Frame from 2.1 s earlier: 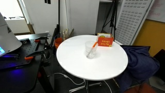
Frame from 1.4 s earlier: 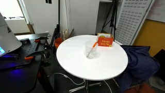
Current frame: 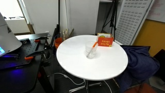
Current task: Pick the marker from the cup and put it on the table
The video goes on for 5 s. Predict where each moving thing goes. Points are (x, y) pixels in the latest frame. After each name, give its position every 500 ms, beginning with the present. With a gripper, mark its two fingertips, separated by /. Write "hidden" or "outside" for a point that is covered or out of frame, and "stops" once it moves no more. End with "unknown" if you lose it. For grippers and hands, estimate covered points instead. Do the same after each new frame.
gripper: outside outside outside outside (82, 5)/(78, 8) (81, 11)/(77, 12) (81, 12)/(77, 13) (83, 13)/(79, 14) (92, 20)/(86, 19) (96, 27)/(89, 25) (95, 32)/(90, 28)

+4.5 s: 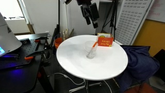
gripper: (96, 28)/(90, 25) (95, 33)/(90, 28) (96, 38)/(90, 32) (97, 42)/(92, 37) (97, 42)/(92, 38) (95, 42)/(91, 38) (95, 44)/(91, 40) (95, 45)/(91, 41) (96, 46)/(92, 42) (96, 47)/(93, 43) (96, 47)/(94, 45)

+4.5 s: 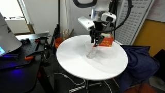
gray marker with orange cap: (92, 50) (92, 49) (92, 49) (91, 49) (89, 49) (89, 48) (90, 45) (92, 41) (92, 36) (93, 31) (94, 28)
clear plastic cup: (91, 50) (92, 49) (91, 49) (91, 49) (89, 49) (88, 50) stops
gripper: (96, 47)/(93, 43) (96, 47)/(94, 45) (95, 47)/(94, 46) (94, 46)/(93, 45) (92, 46)/(91, 45) (92, 44)/(91, 43) (93, 41)/(92, 41) (93, 37)/(92, 36) (94, 31)/(93, 31) (95, 26)/(94, 26) (95, 22)/(94, 22)

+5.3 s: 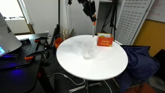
gray marker with orange cap: (94, 26) (94, 23) (94, 22) (92, 22) (91, 21) (93, 21) (94, 22) (92, 23) (90, 25) (89, 27) (88, 29)
gripper: (95, 21)/(94, 21) (95, 19)/(93, 19) (94, 18)/(93, 18) (93, 20)/(92, 21) (92, 18)/(91, 19) (95, 18)/(94, 18) (95, 19)/(94, 19) (94, 20)/(93, 20) (92, 23)/(91, 23) (91, 26)/(90, 25) (90, 27)/(90, 26)

